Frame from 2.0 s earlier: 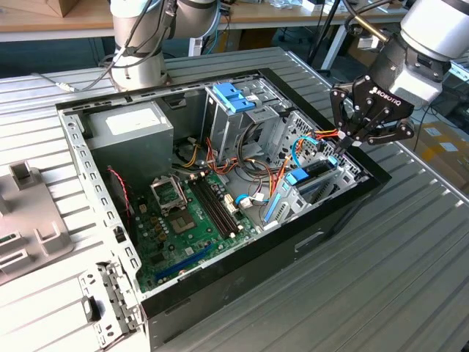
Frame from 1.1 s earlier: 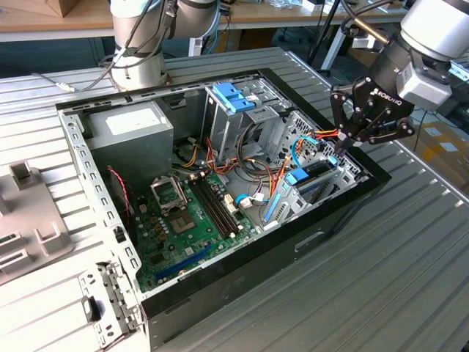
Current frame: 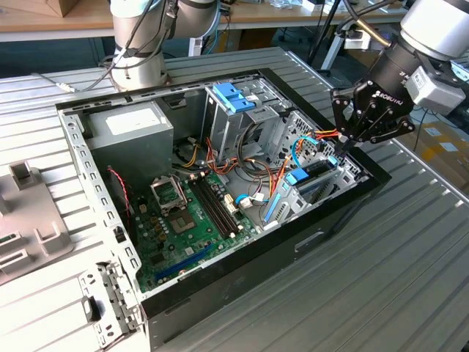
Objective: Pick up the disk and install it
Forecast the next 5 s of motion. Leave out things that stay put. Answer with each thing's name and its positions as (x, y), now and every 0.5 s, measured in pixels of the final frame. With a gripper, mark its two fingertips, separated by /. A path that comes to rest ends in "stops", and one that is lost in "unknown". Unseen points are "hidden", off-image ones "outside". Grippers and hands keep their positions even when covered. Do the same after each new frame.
gripper: (341, 151)/(341, 151) (341, 151)/(341, 151) (342, 150)/(342, 150) (343, 149)/(343, 149) (343, 149)/(343, 149) (339, 148)/(347, 150) (335, 146)/(353, 150) (336, 147)/(354, 151) (337, 146)/(356, 151) (337, 141)/(355, 146) (338, 137)/(356, 142)

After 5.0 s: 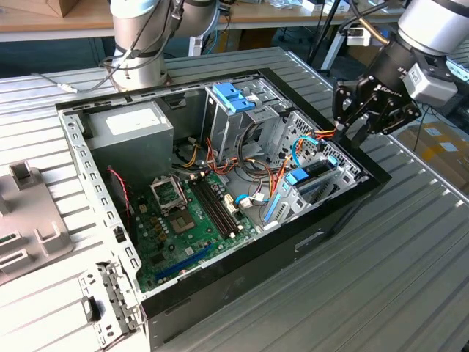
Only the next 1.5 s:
gripper: (338, 137)/(356, 142) (334, 128)/(351, 133) stops

